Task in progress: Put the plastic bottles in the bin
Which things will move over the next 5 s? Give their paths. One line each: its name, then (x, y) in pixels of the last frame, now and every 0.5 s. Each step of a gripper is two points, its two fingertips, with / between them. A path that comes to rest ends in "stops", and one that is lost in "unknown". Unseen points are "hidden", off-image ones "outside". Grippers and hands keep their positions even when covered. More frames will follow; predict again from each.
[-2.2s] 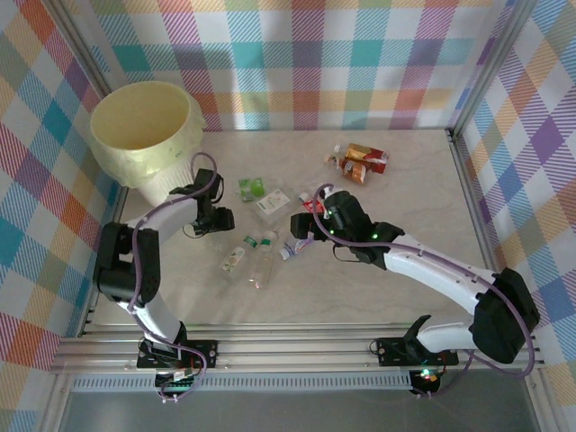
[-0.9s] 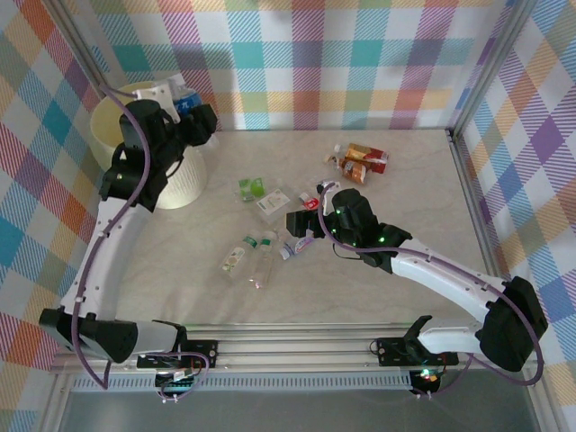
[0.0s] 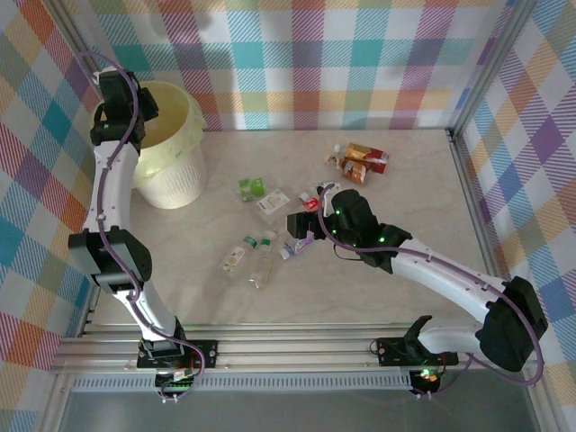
bluish bottle with purple label and white cap: (304, 240) (304, 240) (304, 240) (304, 240) (304, 240) (304, 240) (305, 240) (311, 241) (320, 241) (326, 237) (316, 214)
robot's left gripper: (122, 107)/(141, 98) (120, 126)/(138, 118) (114, 143)/(134, 132) (113, 145)/(140, 127) (129, 124)/(156, 101) (192, 133)/(213, 116) (205, 164)/(227, 151) (204, 175)/(227, 162) (204, 177)/(227, 164) (210, 178)/(231, 165) (250, 183)/(271, 176)
robot's right gripper: (290, 218)/(318, 212) (291, 221)/(320, 215) (292, 223)/(321, 217) (296, 220)/(326, 216) (308, 221)/(339, 224) (303, 232)/(330, 249) (289, 236)/(313, 255) (298, 243)/(319, 259) (298, 248)/(319, 260) (310, 253)/(326, 258) (307, 236)/(323, 235)

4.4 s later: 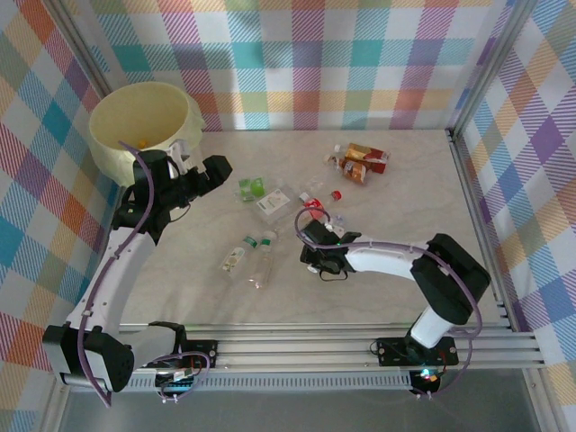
bluish bottle with purple label and white cap: (328, 240) (317, 217) (298, 196) (280, 189) (274, 192) (266, 190) (242, 184) (195, 151) (152, 107) (135, 98) (144, 121)
robot's left gripper: (208, 178)/(229, 165) (245, 183)/(266, 174) (273, 187)/(289, 183) (278, 183)/(292, 180) (277, 185)/(288, 183) (265, 179)/(277, 177) (236, 173)/(250, 170) (184, 138)/(202, 134) (128, 90)/(148, 83) (108, 85)/(125, 78) (130, 107)/(144, 101)
robot's right gripper: (309, 254)/(324, 260) (309, 238)/(325, 238) (283, 224)/(298, 219) (271, 218)/(284, 212) (268, 225)/(282, 219) (271, 224)/(297, 211) (288, 218)/(317, 207) (291, 212)/(322, 203) (292, 212)/(323, 203) (298, 208)/(329, 202) (300, 209)/(333, 205)

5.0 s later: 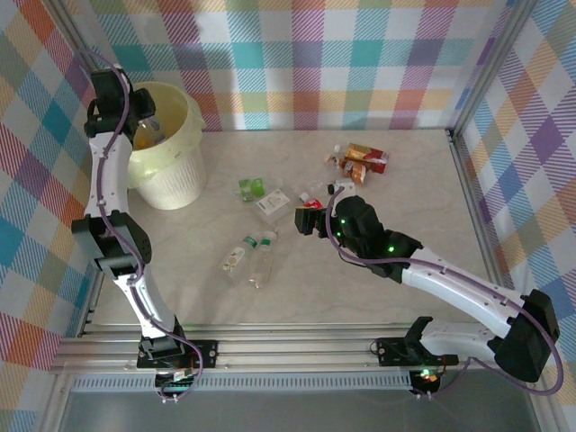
clear bottle with white floral label and green neck band: (237, 257) (237, 257) (237, 257) (237, 257) (237, 257) (237, 257) (237, 257) (234, 257) (230, 257) (226, 257) (224, 257)
robot's left gripper: (127, 105)/(142, 99) (156, 121)/(169, 115) (160, 131)/(180, 125) (146, 121)/(174, 109) (141, 107)/(175, 93) (198, 158)/(234, 153) (216, 230)/(247, 232) (220, 253)/(247, 253) (214, 251)/(239, 247) (212, 254)/(240, 249) (214, 261)/(238, 257)
robot's right gripper: (300, 209)/(333, 205) (301, 210)/(333, 206) (302, 213)/(334, 210) (302, 214)/(335, 211) (302, 214)/(334, 211) (307, 211)/(340, 211) (311, 213)/(344, 214) (310, 217)/(343, 218) (309, 219)/(342, 220) (307, 222)/(339, 222) (305, 222)/(338, 223)

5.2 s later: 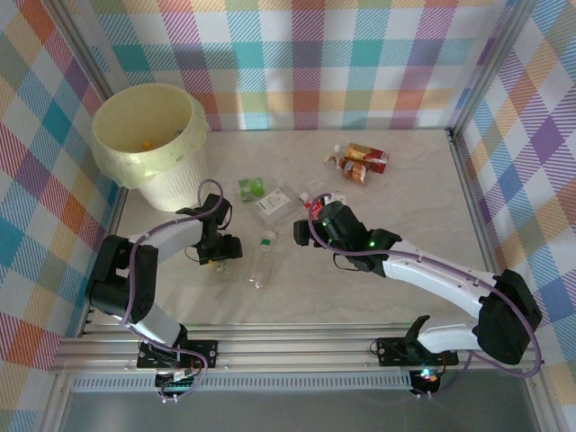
clear bottle with white floral label and green neck band: (222, 257) (219, 250) (217, 228) (213, 181) (195, 129) (159, 102) (142, 106) (149, 121) (156, 137) (158, 142) (158, 142)
robot's left gripper: (215, 260)/(236, 256) (213, 256)/(229, 252) (214, 236)/(230, 232) (219, 188)/(234, 182) (194, 127)/(208, 118) (148, 98)/(159, 83) (135, 108)/(142, 92) (141, 117)/(148, 89) (141, 119)/(150, 89) (145, 105)/(155, 72) (168, 120)/(180, 97)
robot's right gripper: (300, 226)/(332, 224) (280, 235)/(308, 224) (269, 238)/(294, 223) (260, 230)/(284, 215) (261, 225)/(286, 209) (266, 222)/(292, 208) (269, 223)/(296, 210) (271, 226)/(298, 214) (278, 221)/(307, 214) (296, 217)/(328, 218) (310, 216)/(341, 224)

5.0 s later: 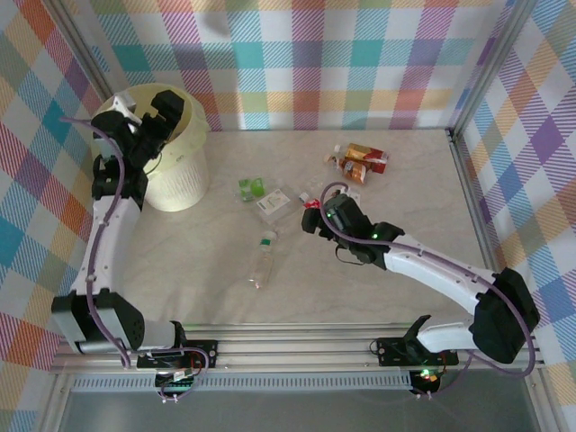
cola bottle with red cap and label: (307, 214) (307, 214) (307, 214) (310, 215) (314, 214) (318, 211) (321, 208) (307, 191) (292, 177) (280, 171) (274, 171)
robot's left gripper: (168, 120)/(180, 96) (179, 157)/(198, 143) (174, 180)/(198, 166) (174, 182)/(199, 168) (182, 185)/(205, 171) (193, 185)/(215, 173) (212, 186)/(232, 175) (254, 194)/(270, 189) (286, 197)/(296, 198) (293, 195)/(298, 195) (284, 194)/(292, 194)
robot's right gripper: (310, 216)/(341, 224) (318, 216)/(347, 225) (305, 202)/(332, 215) (308, 203)/(328, 222) (322, 209)/(336, 225) (333, 215)/(345, 225) (319, 203)/(333, 208) (296, 176)/(308, 180) (286, 162)/(293, 167) (275, 158)/(282, 163) (276, 169)/(290, 176)

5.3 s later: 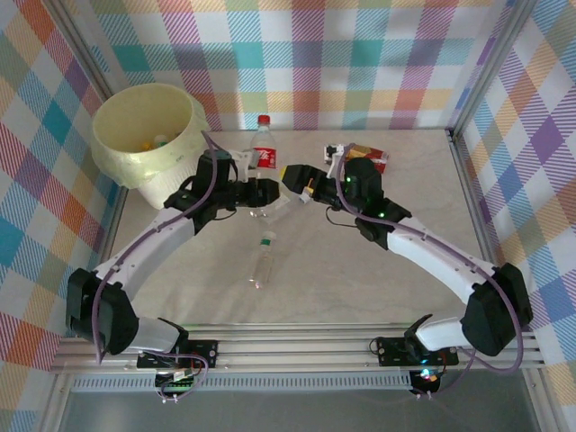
cola bottle with red cap and label: (263, 167) (209, 138) (166, 101) (136, 87) (130, 101) (135, 115) (140, 123) (145, 132) stops
robot's left gripper: (268, 188)/(279, 188) (212, 158)/(227, 157) (164, 115)/(182, 111) (135, 110)/(151, 104) (124, 126)/(142, 119) (119, 129)/(146, 117) (124, 118)/(156, 101) (177, 133)/(209, 119) (217, 187)/(248, 177) (237, 236)/(267, 229) (243, 253)/(274, 248)
robot's right gripper: (282, 172)/(301, 179) (302, 184)/(327, 188) (304, 186)/(329, 190) (303, 188)/(328, 191) (304, 190)/(329, 192) (307, 191)/(332, 193) (316, 191)/(343, 197) (320, 201)/(348, 208) (320, 205)/(349, 210) (334, 208)/(365, 217) (346, 197)/(380, 202)

